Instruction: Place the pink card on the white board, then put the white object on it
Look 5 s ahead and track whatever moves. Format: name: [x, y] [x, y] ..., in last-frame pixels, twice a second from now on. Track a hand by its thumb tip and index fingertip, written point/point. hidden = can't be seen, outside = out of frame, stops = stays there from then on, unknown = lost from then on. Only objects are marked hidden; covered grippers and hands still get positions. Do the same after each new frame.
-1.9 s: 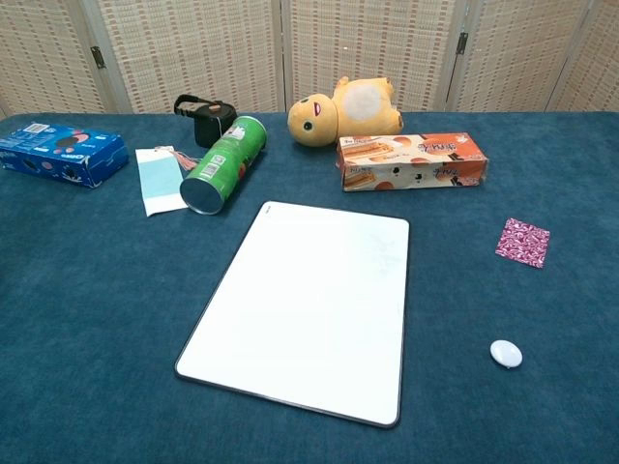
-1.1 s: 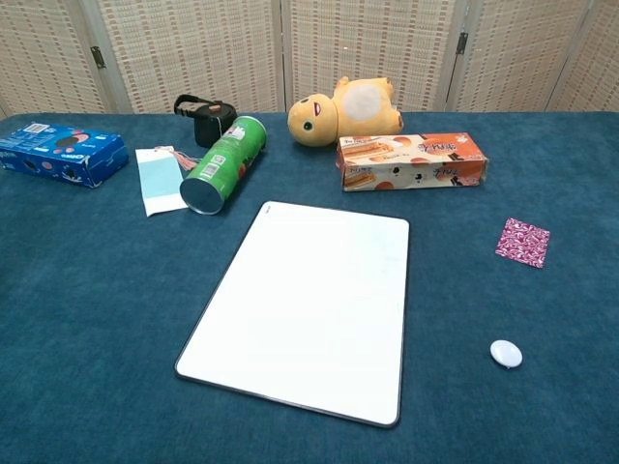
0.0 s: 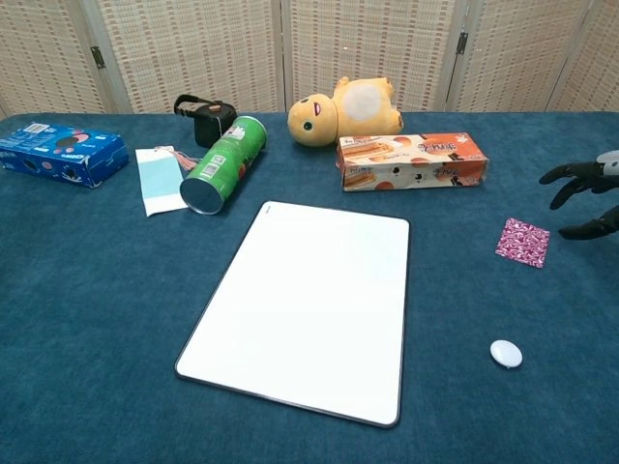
pink patterned card: [523, 243] [523, 243] [524, 245] [525, 248] [525, 248] [525, 248] [525, 248] [524, 248] [525, 247] [524, 247] [516, 230]
right robot hand: [561, 232]/[552, 207] [532, 240]/[529, 215] [515, 246]/[510, 220] [496, 242]/[486, 209] [541, 255]/[515, 195] [544, 265]/[516, 208] [538, 271]/[508, 219] [534, 272]/[505, 222] [539, 272]/[510, 223] [537, 270]/[512, 226] [517, 250]/[502, 212]

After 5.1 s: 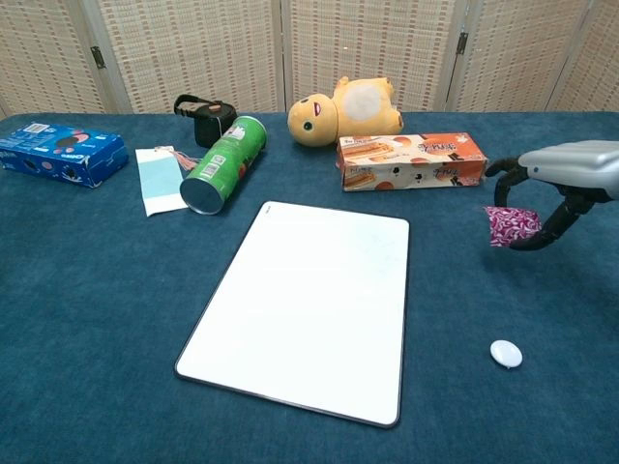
pink patterned card: [514, 225] [421, 218] [362, 229] [345, 239] stops
round white magnet: [506, 354] [506, 354] [506, 354] [506, 354] [506, 354] [506, 354] [506, 354] [506, 354] [506, 356] [501, 344] [446, 251]
right robot hand: [512, 246]/[500, 208] [424, 238]/[410, 200] [372, 246]/[351, 202] [388, 247]/[351, 183] [481, 270]/[442, 219] [543, 362]/[498, 309] [529, 380]/[489, 330] [515, 366]/[495, 334] [512, 370]/[499, 341] [507, 358]/[495, 330] [450, 262]/[443, 238]

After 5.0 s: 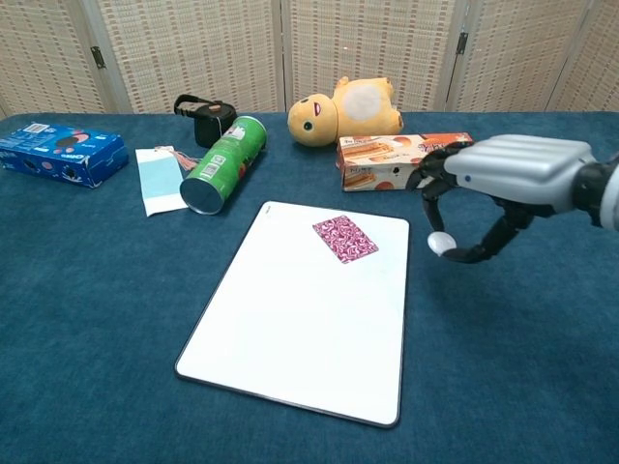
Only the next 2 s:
round white magnet: [442, 244] [383, 228] [357, 231] [351, 239] [351, 239]
right robot hand: [446, 254]/[439, 231] [384, 236]/[383, 217] [357, 236]/[355, 216] [356, 230]/[342, 197] [370, 214]/[339, 147]

